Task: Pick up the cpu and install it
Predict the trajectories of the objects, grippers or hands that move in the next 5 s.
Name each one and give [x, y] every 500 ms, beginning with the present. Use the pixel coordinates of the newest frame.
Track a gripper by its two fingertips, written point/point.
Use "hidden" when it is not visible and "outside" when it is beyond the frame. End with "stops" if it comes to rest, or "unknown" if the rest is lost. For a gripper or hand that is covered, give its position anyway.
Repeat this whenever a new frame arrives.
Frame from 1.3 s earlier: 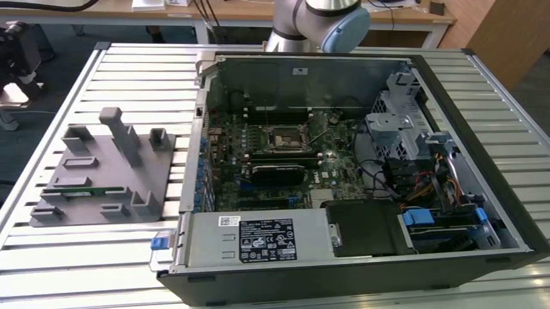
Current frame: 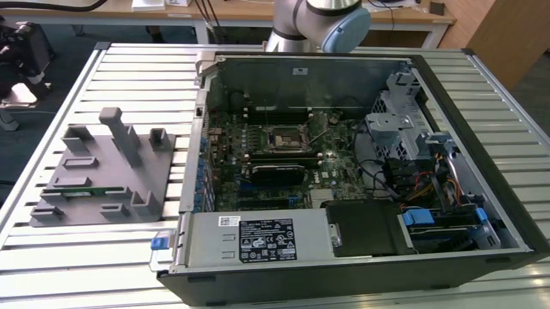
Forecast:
square silver CPU: [21, 95] [25, 95] [31, 95] [38, 95] [45, 95] [53, 94] [61, 94] [68, 94] [77, 94] [87, 94] [95, 93]
gripper: [48, 105]/[16, 105] [52, 105]/[21, 105] [57, 105]/[26, 105] [64, 105]/[33, 105] [68, 104]/[37, 104] [73, 103]/[42, 103] [82, 103]/[51, 103] [92, 103]/[61, 103] [101, 103]/[70, 103] [111, 103]/[80, 102] [119, 102]/[89, 102]

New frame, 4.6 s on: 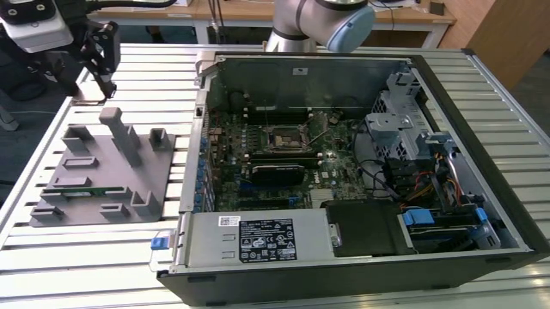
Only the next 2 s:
square silver CPU: [88, 94] [97, 93] [106, 93] [115, 93] [124, 93]
gripper: [113, 103]/[82, 102] [121, 102]/[90, 102] [129, 102]/[98, 102] [138, 102]/[108, 102] [148, 102]/[118, 102]

